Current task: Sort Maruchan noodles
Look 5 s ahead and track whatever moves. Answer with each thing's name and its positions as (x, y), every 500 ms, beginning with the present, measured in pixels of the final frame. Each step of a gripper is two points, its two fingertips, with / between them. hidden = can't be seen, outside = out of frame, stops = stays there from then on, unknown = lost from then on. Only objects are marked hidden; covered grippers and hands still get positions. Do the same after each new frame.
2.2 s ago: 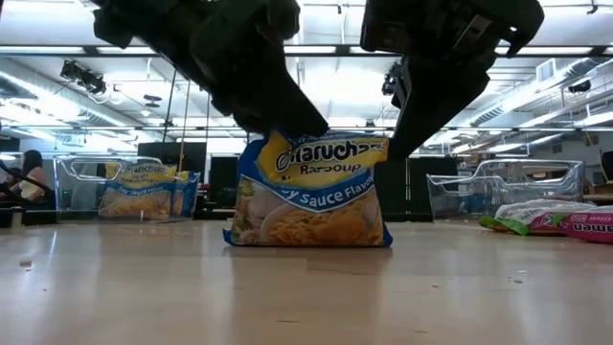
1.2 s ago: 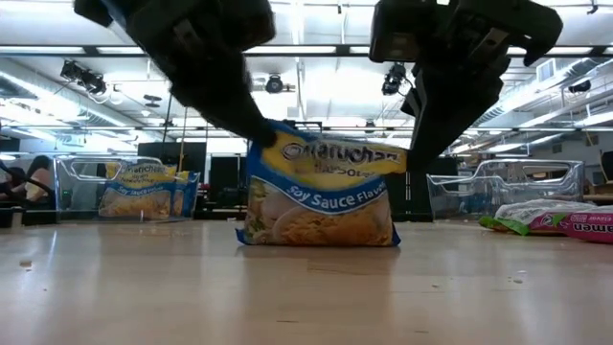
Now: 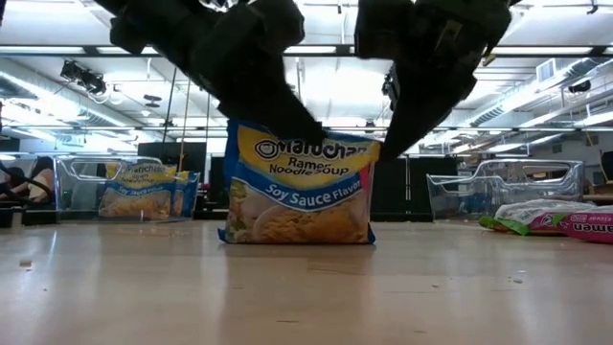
blue soy sauce ramen packet: (299, 185) (280, 175) (234, 151) (146, 104) (113, 135) (126, 171) (134, 184) (129, 189) stops
robot's left gripper: (323, 146)/(325, 139) (316, 151)/(316, 148) (245, 89)/(245, 89) (149, 74)/(149, 74) (137, 122)/(137, 122) (152, 155)/(152, 155) (152, 173)/(151, 173) (152, 167)/(150, 170) (139, 153)/(143, 158) (123, 155)/(135, 155) (168, 115)/(177, 107)
robot's right gripper: (386, 158)/(386, 158) (361, 132)/(361, 133) (388, 83)/(387, 88) (399, 93)/(399, 99) (404, 105)/(404, 110) (418, 123)/(418, 128) (405, 122)/(405, 127) (403, 124)/(403, 128) (403, 125)/(404, 129) (407, 119)/(407, 124) (581, 72)/(550, 88)

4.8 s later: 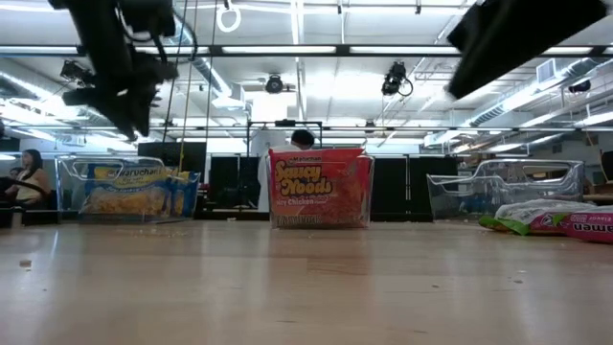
lime chili shrimp ramen packet: (601, 226) (601, 226) (601, 226) (600, 226) (536, 146) (523, 123) (499, 118) (462, 117) (440, 116) hidden hidden
robot's left gripper: (132, 142)/(144, 140) (210, 44)/(214, 28) (208, 49)/(210, 33) (217, 48)/(221, 32) (254, 23)/(255, 5) (343, 72)/(359, 56) (412, 114)/(430, 128) (389, 130)/(407, 151) (397, 137)/(405, 147) outside outside
robot's right gripper: (462, 89)/(450, 96) outside outside outside (541, 107)/(541, 107) (468, 53)/(468, 54) (457, 66)/(457, 66) (403, 76)/(403, 76) (395, 55)/(393, 61) outside outside

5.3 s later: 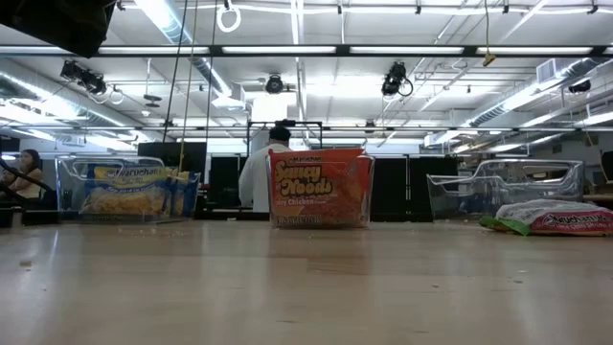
lime chili shrimp ramen packet: hidden hidden hidden (489, 109) (512, 164) (500, 194) (509, 195) stops
clear plastic bin: (506, 191) (506, 191) (506, 191) (506, 191) (502, 191) (488, 193) stops
robot's right gripper: outside outside outside/(390, 1) (506, 95)/(499, 91) (529, 151)/(522, 149) (503, 179)/(499, 179) (520, 187)/(514, 187) (514, 164)/(505, 164) (522, 133)/(512, 138) (611, 185)/(578, 173) outside/(586, 212)

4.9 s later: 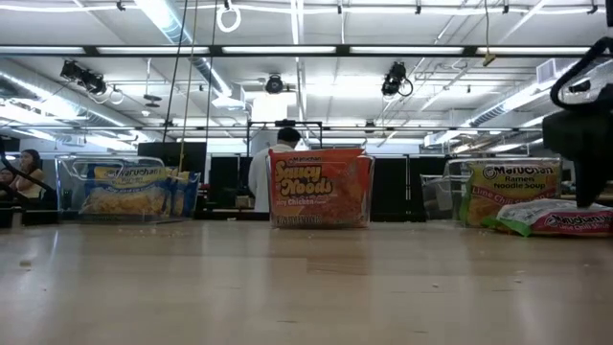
lime chili shrimp ramen packet: (555, 218) (548, 204) (516, 145) (403, 108) (389, 133) (397, 130) (395, 124) (399, 122) (441, 135) (473, 152) (475, 180)
robot's left gripper: outside outside (292, 38)/(287, 8) (338, 141)/(346, 150) (387, 165)/(398, 172) (374, 170)/(382, 174) (383, 138)/(391, 142) (361, 134)/(372, 135) (253, 68)/(244, 51) (252, 55)/(248, 36) (224, 18)/outside
robot's right gripper: outside/(586, 206) (593, 217)/(592, 216) (531, 84)/(531, 84) (423, 61)/(423, 61) (393, 56)/(388, 61) (403, 71)/(375, 83) (405, 133)/(380, 130) (404, 119)/(394, 121) (469, 97)/(466, 95) (475, 156)/(473, 155) (474, 183)/(473, 185)

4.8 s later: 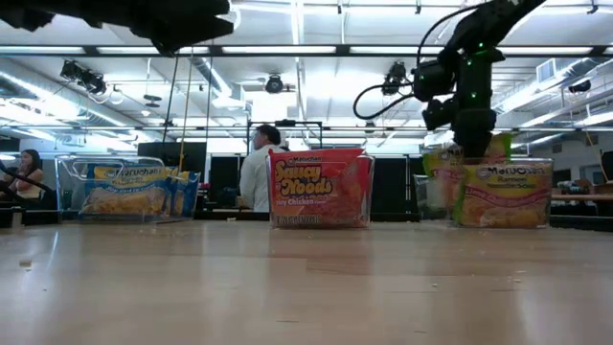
lime chili shrimp ramen packet: (503, 195) (518, 193) (521, 193) (521, 193) (521, 193) (521, 193) (521, 193) (520, 193) (521, 193) (523, 193) (526, 193)
lime chili shrimp ramen packet: (468, 172) (486, 191) (488, 192) (480, 200) (473, 208) stops
clear plastic bin: (485, 193) (492, 193) (494, 193) stops
robot's left gripper: (235, 29)/(233, 9) (222, 21)/(218, 1) (222, 22)/(219, 2) (222, 24)/(219, 3) (220, 11)/outside (221, 12)/outside (221, 16)/outside (220, 26)/(214, 1) (220, 29)/(215, 4) (220, 32)/(216, 9) (220, 34)/(216, 10)
robot's right gripper: (471, 174)/(470, 175) (496, 197)/(492, 199) (492, 172)/(486, 175) (498, 165)/(491, 169) (487, 158)/(480, 161) (459, 180)/(459, 178) (453, 200)/(466, 200) (448, 210)/(461, 209) (446, 198)/(447, 198) (451, 176)/(456, 175) (484, 216)/(488, 215)

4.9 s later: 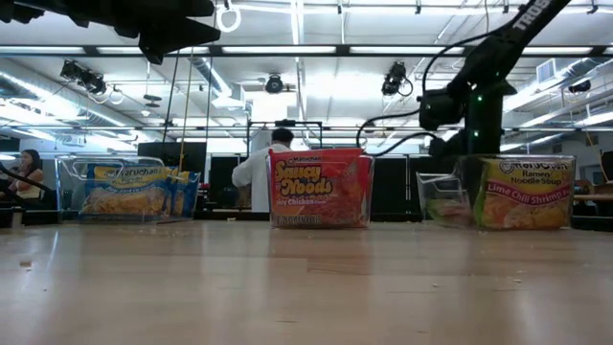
lime chili shrimp ramen packet: (524, 193) (534, 193) (534, 193) (535, 193) (535, 193) (535, 193) (534, 190) (536, 190) (537, 193) (539, 193) (544, 193)
lime chili shrimp ramen packet: (469, 211) (477, 212) (475, 209) (480, 206) (476, 210) (475, 212) (476, 210) (478, 203) (480, 179) (488, 172) (501, 183)
robot's left gripper: (220, 34)/(216, 10) (220, 34)/(216, 13) (219, 37)/(218, 18) (219, 38)/(218, 20) (224, 39)/(226, 21) (244, 37)/(241, 16) (241, 44)/(238, 24) (240, 46)/(239, 27) (242, 47)/(242, 29) (267, 55)/(268, 38) (262, 60)/(263, 47)
robot's right gripper: (476, 213)/(481, 212) (466, 177)/(469, 177) (461, 209)/(462, 207) (464, 214)/(464, 214) (454, 169)/(454, 169) (469, 186)/(469, 185) (479, 209)/(482, 209) (473, 204)/(473, 204) (463, 145)/(463, 145) (515, 163)/(515, 163) (525, 177)/(525, 177)

